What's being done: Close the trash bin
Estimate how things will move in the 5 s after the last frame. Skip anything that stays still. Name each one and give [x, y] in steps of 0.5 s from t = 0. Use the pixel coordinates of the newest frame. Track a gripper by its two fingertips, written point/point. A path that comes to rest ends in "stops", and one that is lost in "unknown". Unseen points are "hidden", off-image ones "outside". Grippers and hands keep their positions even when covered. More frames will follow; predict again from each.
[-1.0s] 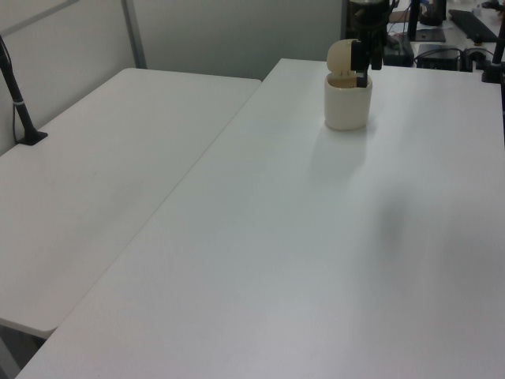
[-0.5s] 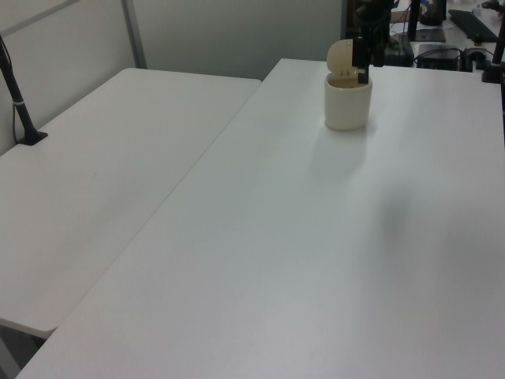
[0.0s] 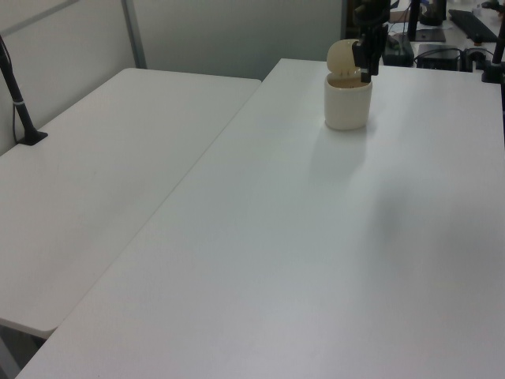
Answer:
small cream trash bin with hinged lid: [348, 90] [348, 90] [348, 90] [348, 90] [348, 91] [348, 97] [348, 100] [348, 100] [352, 100] [359, 100] [361, 101]
gripper: [374, 74]/[367, 82] [356, 55]/[355, 55] [349, 37]/[347, 37] [346, 33]/[345, 33] [345, 46]/[344, 46] [339, 67]/[338, 67] [340, 83]/[338, 83] [340, 83]/[338, 84] [340, 83]/[339, 84] [353, 83]/[352, 83] [358, 83]/[357, 84]

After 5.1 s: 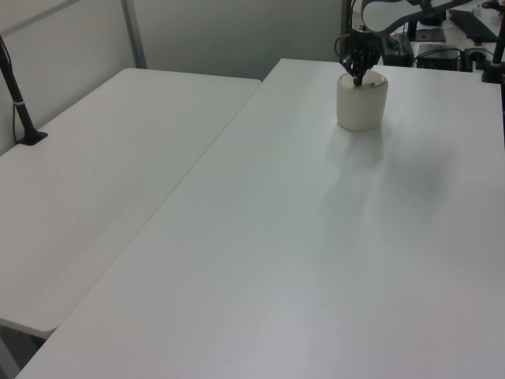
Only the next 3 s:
gripper: [358, 84]/[357, 84] [358, 85]/[357, 85] [358, 85]/[357, 85] [373, 79]/[371, 79] [380, 81]/[379, 81] [379, 81]/[378, 82] [386, 63]/[379, 65]

